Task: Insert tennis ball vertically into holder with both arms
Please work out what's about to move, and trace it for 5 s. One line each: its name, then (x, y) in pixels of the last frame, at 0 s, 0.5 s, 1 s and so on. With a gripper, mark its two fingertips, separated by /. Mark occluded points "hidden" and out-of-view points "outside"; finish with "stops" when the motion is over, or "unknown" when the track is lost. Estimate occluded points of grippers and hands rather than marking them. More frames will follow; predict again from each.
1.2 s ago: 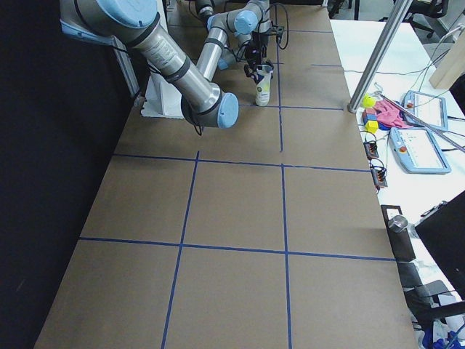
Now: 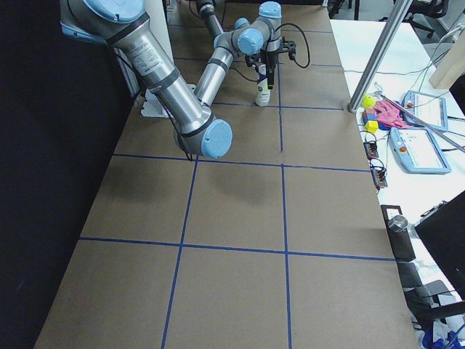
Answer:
robot's left gripper: (275, 67)/(260, 71) (284, 57)/(269, 62) (293, 53)/(279, 59) (301, 49)/(289, 57) (307, 37)/(297, 45) (308, 23)/(299, 30) (301, 10)/(294, 16) (293, 1)/(286, 8) outside outside outside
robot's right gripper: (269, 76)/(270, 89) (275, 97)/(279, 110) (280, 125)/(288, 140) (276, 158)/(287, 176) (259, 188)/(270, 210) (247, 203)/(257, 226) (246, 206)/(255, 229) (245, 208)/(253, 232) (245, 208)/(253, 232) (242, 211)/(249, 235) (239, 214)/(246, 238)

